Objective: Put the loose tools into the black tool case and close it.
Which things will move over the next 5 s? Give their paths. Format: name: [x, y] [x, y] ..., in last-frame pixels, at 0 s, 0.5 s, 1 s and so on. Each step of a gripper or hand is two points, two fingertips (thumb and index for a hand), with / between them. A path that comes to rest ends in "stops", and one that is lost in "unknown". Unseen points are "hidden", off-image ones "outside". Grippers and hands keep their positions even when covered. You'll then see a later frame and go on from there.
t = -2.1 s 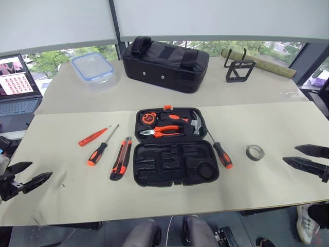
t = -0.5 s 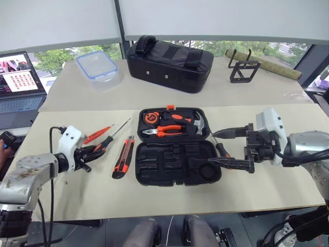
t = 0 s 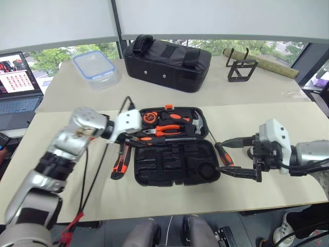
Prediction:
black and orange screwdriver: [220, 150] [220, 150] [220, 150] [220, 150] [220, 150] [219, 150] [218, 147] [218, 135] [187, 148] [180, 149] [181, 150]
left gripper: [148, 140]/[149, 146] [151, 143]/[152, 149] [155, 144]/[156, 149] [163, 140]/[165, 143] [160, 135]/[162, 141] [155, 121]/[158, 138] [152, 127]/[155, 150] [146, 132]/[148, 155] [139, 140]/[138, 166] [135, 138]/[136, 163] [129, 138]/[132, 162]
right gripper: [221, 144]/[216, 169] [221, 143]/[215, 169] [221, 143]/[214, 167] [218, 143]/[213, 168] [223, 142]/[214, 164] [238, 141]/[221, 152] [224, 150]/[215, 155] [224, 135]/[218, 142] [196, 143]/[195, 153] [187, 142]/[185, 153] [183, 136]/[179, 150]

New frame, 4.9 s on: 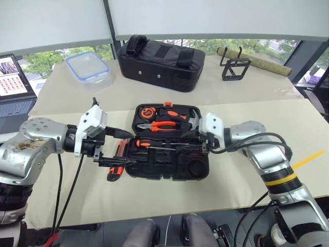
orange voltage tester pen: hidden hidden hidden [96, 135] [96, 131] [96, 127] [111, 125] [131, 137] [150, 150] [154, 153] [154, 153]
left gripper: [135, 136]/[137, 162] [107, 142]/[113, 164] [78, 148]/[89, 166] [57, 137]/[72, 153] [73, 131]/[83, 143] [90, 125]/[95, 132] [114, 121]/[116, 126] [133, 134]/[134, 140] [152, 148]/[152, 154] [155, 148]/[154, 158] [149, 149]/[152, 154]
right gripper: [181, 136]/[178, 149] [188, 135]/[185, 153] [194, 134]/[193, 158] [197, 132]/[196, 160] [203, 133]/[201, 160] [208, 135]/[205, 160] [212, 137]/[207, 161] [212, 139]/[206, 163] [211, 141]/[204, 165] [211, 140]/[203, 164] [210, 139]/[203, 162]

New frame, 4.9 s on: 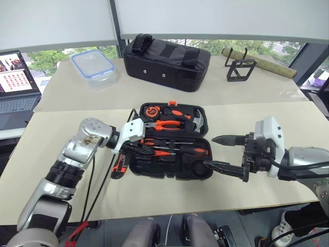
orange and black utility knife: [121, 159] [121, 159] [121, 159] [122, 159] [122, 158] [118, 156] [129, 139] [157, 159] [162, 166] stops
left gripper: [154, 150]/[155, 153] [133, 146]/[138, 154] [111, 143]/[122, 155] [93, 153]/[108, 165] [118, 155]/[129, 160] [122, 151]/[129, 156] [131, 133]/[134, 143] [159, 152]/[160, 163] [164, 153]/[165, 166] [163, 148]/[163, 163] [162, 156]/[163, 163]
right gripper: [211, 139]/[203, 163] [207, 138]/[200, 162] [203, 137]/[198, 161] [196, 137]/[193, 162] [196, 138]/[192, 162] [199, 137]/[193, 161] [206, 146]/[201, 169] [212, 150]/[205, 174] [213, 148]/[205, 171] [213, 145]/[204, 167] [213, 144]/[204, 165]

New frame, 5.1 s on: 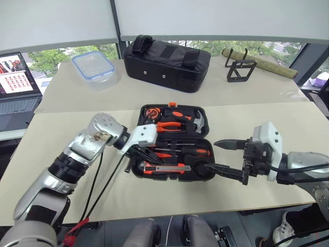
black tool case: [173, 144] [175, 144] [174, 144] [173, 144] [172, 144] [172, 144] [172, 144] [172, 144] [172, 144] [178, 152] [178, 152]
black and orange screwdriver: [167, 144] [168, 144] [167, 145] [166, 145] [165, 145] [164, 145] [164, 145] [164, 145] [164, 145] [170, 153] [170, 153]
black and orange screwdriver: [186, 151] [187, 151] [187, 151] [185, 151] [184, 151] [184, 151] [184, 151] [184, 151] [184, 151] [190, 157] [190, 157]
orange voltage tester pen: [156, 155] [157, 155] [157, 155] [156, 155] [154, 155] [154, 155] [154, 155] [154, 155] [154, 155] [161, 166] [161, 166]
orange and black utility knife: [164, 168] [165, 168] [164, 168] [163, 169] [162, 169] [162, 169] [162, 169] [162, 169] [162, 169] [171, 179] [171, 179]
roll of black tape: hidden hidden [255, 153] [250, 152] [244, 151] [214, 148] [204, 167] [202, 168] [203, 168] [212, 173] [212, 173]
left gripper: [161, 159]/[163, 163] [163, 160]/[164, 164] [150, 135]/[149, 153] [151, 133]/[150, 154] [153, 131]/[152, 156] [154, 138]/[153, 163] [151, 137]/[150, 162] [140, 136]/[141, 153] [132, 148]/[132, 151] [137, 168]/[137, 171] [127, 129]/[136, 133]
right gripper: [213, 144]/[204, 165] [213, 145]/[204, 166] [265, 158]/[251, 175] [254, 155]/[244, 165] [242, 151]/[237, 156] [211, 151]/[208, 155] [205, 163]/[202, 171] [222, 143]/[219, 154] [218, 147]/[217, 149] [223, 162]/[222, 165] [227, 121]/[217, 130]

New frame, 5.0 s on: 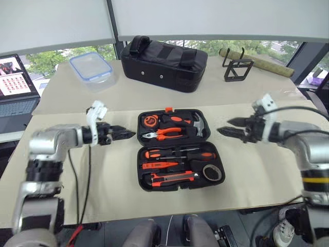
black tool case: [178, 152] [175, 152] [175, 151] [174, 137] [173, 125] [173, 145] [183, 153] [176, 150] [179, 149] stops
black and orange screwdriver: [170, 153] [167, 152] [167, 152] [167, 142] [166, 132] [164, 143] hidden hidden hidden hidden hidden
black and orange screwdriver: [190, 157] [188, 157] [187, 157] [187, 147] [185, 137] [183, 147] hidden hidden hidden hidden hidden
orange voltage tester pen: [161, 166] [159, 166] [158, 165] [158, 154] [157, 143] [154, 153] hidden hidden hidden hidden hidden
orange and black utility knife: [171, 179] [169, 179] [167, 179] [167, 167] [166, 155] [162, 165] hidden hidden hidden hidden hidden
roll of black tape: [212, 173] [210, 173] [208, 174] [207, 163] [204, 151] [201, 162] hidden hidden hidden hidden hidden
left gripper: [127, 129]/[136, 133] [146, 128]/[148, 130] [140, 124]/[141, 127] [138, 112]/[140, 115] [132, 107]/[135, 109] [123, 134]/[130, 136] [101, 133]/[112, 145] [144, 132]/[144, 135] [165, 145]/[165, 149] [181, 147]/[181, 150] [183, 147]/[183, 150]
right gripper: [227, 121]/[217, 130] [202, 119]/[200, 122] [202, 117]/[201, 120] [204, 103]/[203, 106] [211, 98]/[208, 102] [220, 130]/[211, 136] [220, 190]/[218, 204] [203, 166]/[202, 169] [211, 162]/[210, 164] [201, 162]/[200, 165] [199, 172]/[198, 174]
human hand on the right: outside outside outside outside outside outside outside [305, 99]/[306, 105] [309, 102]/[311, 109] [309, 106]/[313, 113] [309, 108]/[312, 114]

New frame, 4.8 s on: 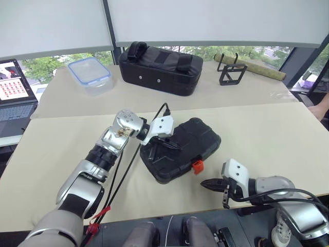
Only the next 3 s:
right gripper: [200, 183]/[200, 185] [196, 156]/[195, 158] [195, 161]/[195, 164] [195, 166]/[194, 169] [197, 169]/[196, 172] [199, 170]/[198, 174] [202, 171]/[200, 175]

